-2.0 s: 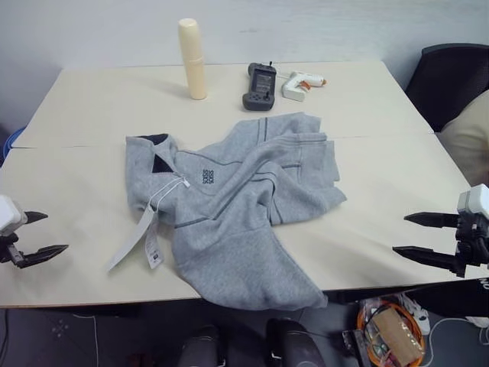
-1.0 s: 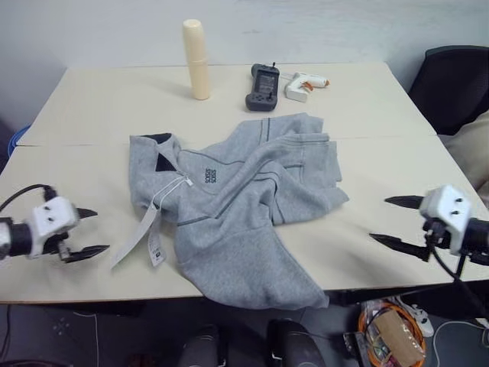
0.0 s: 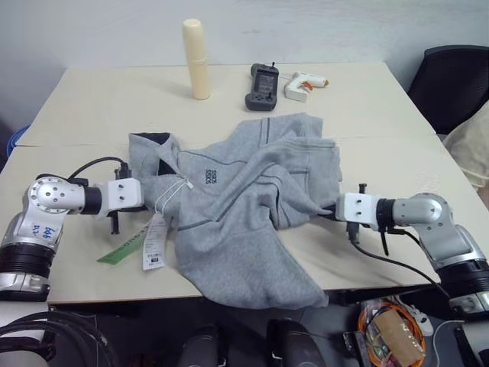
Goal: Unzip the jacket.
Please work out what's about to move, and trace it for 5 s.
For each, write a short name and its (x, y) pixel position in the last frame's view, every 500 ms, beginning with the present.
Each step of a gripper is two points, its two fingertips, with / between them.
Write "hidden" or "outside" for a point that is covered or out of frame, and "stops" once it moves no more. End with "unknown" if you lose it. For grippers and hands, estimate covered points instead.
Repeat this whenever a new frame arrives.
white paper zipper tags: (146, 242) (135, 258) (124, 275) (125, 273) (126, 276) (126, 275) (135, 266) (144, 256) (144, 257) (145, 257) (151, 255)
left gripper: (158, 200)/(158, 205) (140, 211)/(141, 223) (121, 223)/(123, 245) (136, 153)/(138, 189) (181, 153)/(193, 171) (191, 169)/(195, 174) (194, 160)/(195, 164) (194, 147)/(195, 153) (175, 127)/(183, 144) (146, 172)/(153, 191) (138, 249)/(144, 264)
right gripper: (319, 209)/(317, 214) (336, 224)/(335, 241) (351, 236)/(351, 267) (335, 146)/(328, 182) (309, 140)/(302, 144) (302, 143)/(300, 146) (298, 144)/(296, 147) (297, 140)/(283, 160) (278, 168)/(271, 199) (262, 189)/(264, 227) (258, 196)/(263, 236)

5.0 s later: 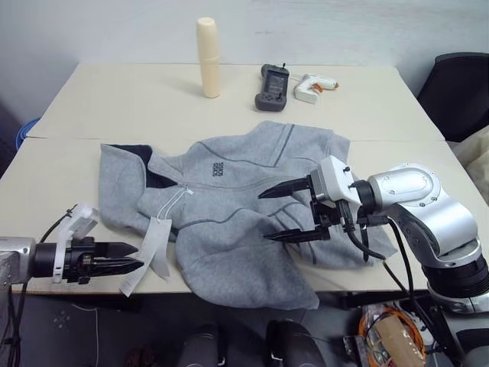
grey zip-up jacket: (245, 210) (244, 210) (244, 210) (245, 210) (246, 210) (248, 211) (251, 212) (247, 211) (244, 211) (239, 209) (235, 209)
white paper zipper tags: (151, 255) (148, 257) (164, 261) (164, 260) (168, 252) (192, 226) (220, 184) (215, 194) (212, 202) (206, 205) (202, 206)
left gripper: (138, 249)/(144, 264) (140, 245)/(144, 263) (162, 239)/(167, 247) (174, 252)/(176, 254) (177, 238)/(178, 240) (198, 210)/(199, 212) (223, 170)/(224, 172) (224, 197)/(226, 200) (210, 234)/(211, 236) (157, 227)/(165, 243) (123, 191)/(126, 216)
right gripper: (258, 196)/(263, 236) (266, 196)/(268, 236) (267, 194)/(268, 234) (270, 193)/(268, 233) (270, 192)/(269, 232) (270, 192)/(268, 231) (270, 192)/(267, 231) (270, 193)/(266, 232) (264, 190)/(258, 227) (240, 189)/(232, 224) (199, 195)/(189, 226)

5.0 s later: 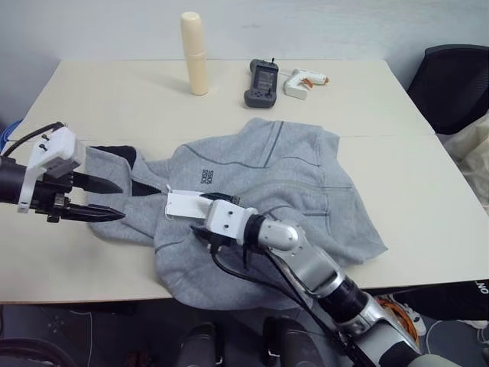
white paper zipper tags: (202, 206) (202, 206) (217, 184) (216, 188) (215, 188) (219, 186) (230, 184) (244, 180) (258, 179) (361, 142) (395, 149)
left gripper: (123, 191)/(126, 216) (140, 187)/(141, 209) (152, 181)/(154, 204) (156, 174)/(159, 197) (160, 172)/(162, 196) (168, 179)/(170, 201) (183, 190)/(184, 208) (184, 200)/(187, 204) (180, 198)/(183, 204) (174, 199)/(177, 205) (175, 197)/(179, 206)
right gripper: (199, 195)/(189, 226) (206, 187)/(199, 214) (211, 195)/(209, 199) (215, 192)/(212, 205) (211, 189)/(210, 204) (212, 186)/(213, 193) (225, 178)/(225, 182) (239, 174)/(239, 178) (251, 175)/(251, 179) (346, 155)/(346, 160) (391, 150)/(386, 156)

